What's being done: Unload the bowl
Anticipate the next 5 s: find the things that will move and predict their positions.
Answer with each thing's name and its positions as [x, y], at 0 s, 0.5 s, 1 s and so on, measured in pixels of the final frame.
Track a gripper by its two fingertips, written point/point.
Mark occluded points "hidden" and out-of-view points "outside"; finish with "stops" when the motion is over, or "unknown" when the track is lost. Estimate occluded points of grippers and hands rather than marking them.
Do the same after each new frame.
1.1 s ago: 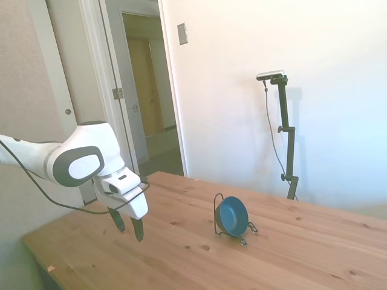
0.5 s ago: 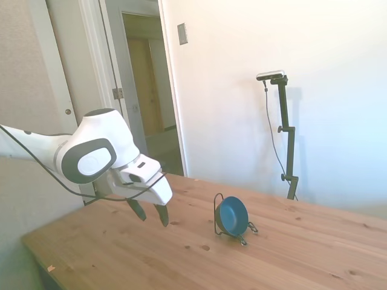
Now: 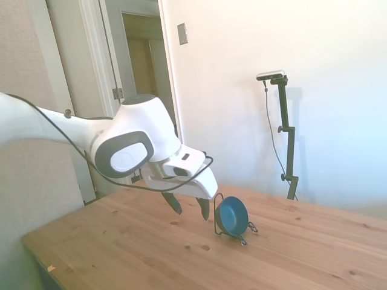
blue bowl: [232, 216] [232, 216] [232, 216] [232, 216] [232, 216] [232, 215] [233, 212] [222, 207] [200, 202] [172, 224] [165, 246]
gripper: [207, 217]/[183, 211] [233, 210]/[207, 205] [233, 209]/[207, 206] [236, 220]/[211, 216] [227, 214]/[211, 213] [221, 215]/[218, 215] [219, 213]/[219, 213] [218, 201]/[218, 201] [188, 197]/[188, 197] [153, 223]/[153, 223] [145, 241]/[145, 241]

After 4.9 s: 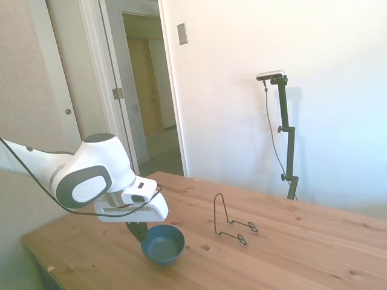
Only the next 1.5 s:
blue bowl: [163, 245] [174, 250] [175, 251] [177, 253]
gripper: [145, 240]/[145, 240] [156, 244]/[156, 244] [161, 244]/[161, 244] [159, 245]/[151, 244]

